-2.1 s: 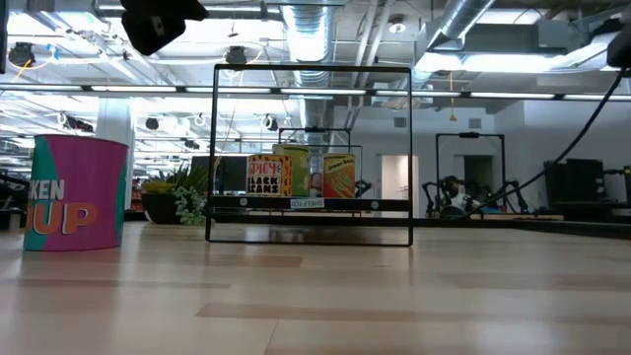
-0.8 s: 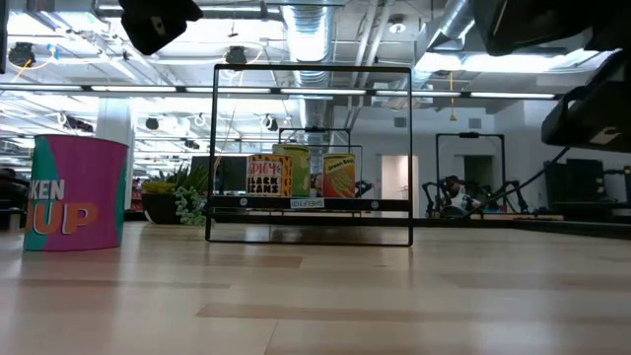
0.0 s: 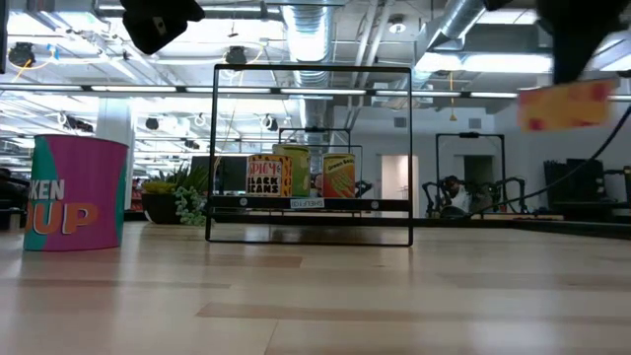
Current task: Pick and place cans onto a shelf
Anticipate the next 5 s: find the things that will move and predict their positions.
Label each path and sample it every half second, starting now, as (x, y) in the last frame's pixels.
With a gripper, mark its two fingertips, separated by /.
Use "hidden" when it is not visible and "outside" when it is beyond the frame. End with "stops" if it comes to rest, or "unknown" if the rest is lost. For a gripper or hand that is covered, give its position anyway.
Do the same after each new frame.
yellow tin with pink dots: (566, 106) (403, 109) (365, 141) (346, 153) (339, 159) (330, 169) (337, 184) stops
robot's left gripper: (206, 16)/(203, 1) (219, 21)/(218, 9) (221, 23)/(221, 12) (223, 22)/(222, 11) (223, 22)/(222, 10) (221, 20)/(221, 8) stops
robot's right gripper: (561, 95)/(562, 95) (412, 106)/(412, 106) (377, 148)/(377, 148) (360, 160)/(361, 161) (349, 147)/(350, 147) (348, 168)/(349, 168) (350, 170)/(356, 172) (343, 163)/(354, 167) (328, 172)/(337, 175) (334, 184)/(343, 187) (338, 182)/(348, 186)

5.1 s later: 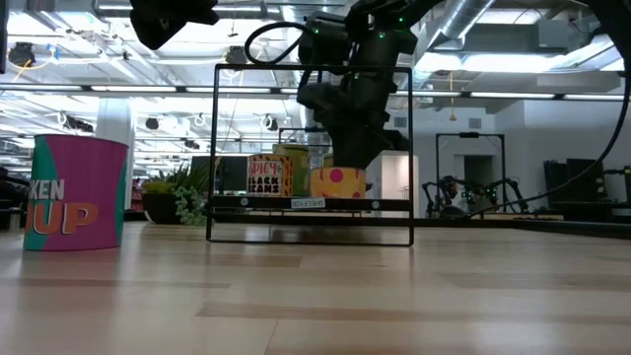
yellow tin with pink dots: (337, 184) (336, 183) (336, 183) (336, 183) (336, 183) (336, 183) (320, 183) (282, 182) stops
robot's right gripper: (338, 182)/(348, 186) (334, 167)/(344, 172) (375, 97)/(374, 103) (389, 116)/(393, 126) (383, 152)/(388, 160) (382, 165)/(382, 166) (349, 173)/(349, 174) (311, 156)/(311, 157) (328, 139)/(328, 140) (334, 146)/(334, 146) (333, 150)/(334, 151)

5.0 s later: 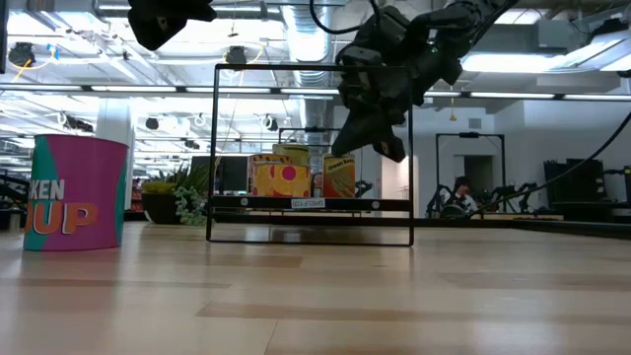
robot's left gripper: (217, 16)/(216, 2) (216, 15)/(214, 2) (216, 15)/(214, 2) (215, 17)/(213, 4) (215, 17)/(213, 5) (211, 4)/outside (217, 42)/(220, 33) (217, 91)/(223, 82) (250, 119)/(258, 111) (257, 137)/(267, 131) (250, 150)/(260, 145)
robot's right gripper: (333, 149)/(333, 150) (340, 156)/(340, 156) (313, 153)/(313, 153) (321, 172)/(321, 172) (307, 163)/(307, 163) (296, 104)/(296, 104) outside outside outside outside outside

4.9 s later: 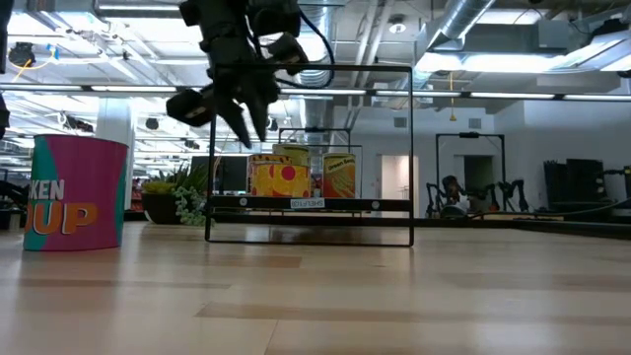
yellow tin with pink dots: (282, 182) (292, 181) (311, 177) (314, 179) (318, 181) (320, 181) (320, 181) (320, 181) (316, 181) (310, 181) (305, 181)
robot's left gripper: (252, 147)/(262, 142) (255, 153)/(266, 148) (296, 175)/(307, 170) (299, 124)/(309, 118) outside (425, 32)/(430, 29) (378, 71)/(378, 71) (370, 114)/(370, 114) (386, 144)/(387, 144) (363, 160)/(363, 160) (301, 159)/(301, 159)
robot's right gripper: outside (542, 7)/(542, 9) (565, 7)/(564, 9) stops

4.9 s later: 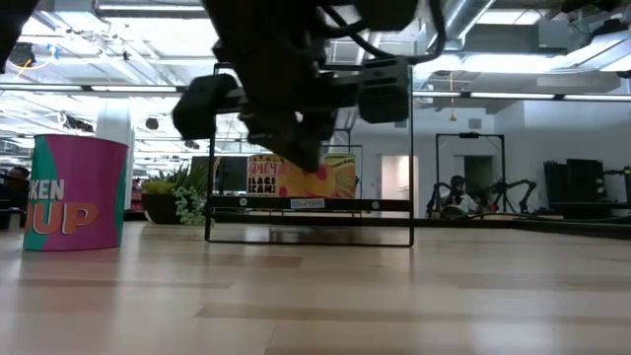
robot's left gripper: (318, 164)/(318, 164) (375, 92)/(375, 92) (382, 143)/(382, 143) (352, 165)/(352, 165) (304, 133)/(304, 133) outside outside (244, 16)/(244, 16) (226, 98)/(226, 98) (221, 134)/(221, 134) (227, 151)/(227, 151)
robot's right gripper: (567, 5)/(566, 8) (570, 5)/(569, 7) (570, 5)/(569, 7) (574, 5)/(573, 7) (573, 5)/(572, 7) outside outside (446, 38)/(447, 39) (391, 100)/(391, 101) (361, 133)/(361, 134) (371, 131)/(372, 132)

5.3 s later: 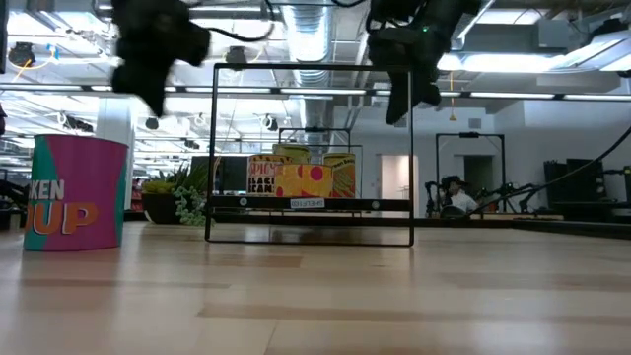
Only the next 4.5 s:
pink and teal chicken soup can: (76, 193) (76, 193) (76, 193) (76, 193) (76, 193) (115, 161) (186, 102) (298, 111) (346, 118) (348, 144)
robot's left gripper: (165, 119)/(165, 119) (118, 100)/(118, 93) (106, 142)/(103, 133) (100, 163)/(96, 156) (86, 173)/(84, 169) (72, 129)/(72, 129) (173, 76)/(173, 76) (279, 90)/(279, 90) (330, 98)/(330, 98) (330, 124)/(330, 124)
robot's right gripper: (388, 123)/(389, 125) (406, 73)/(407, 74) (441, 8)/(441, 10) outside outside/(460, 2) (458, 3)/(459, 5) (460, 5)/(460, 7) (460, 5)/(461, 8) (461, 6)/(462, 9) (464, 9)/(465, 11)

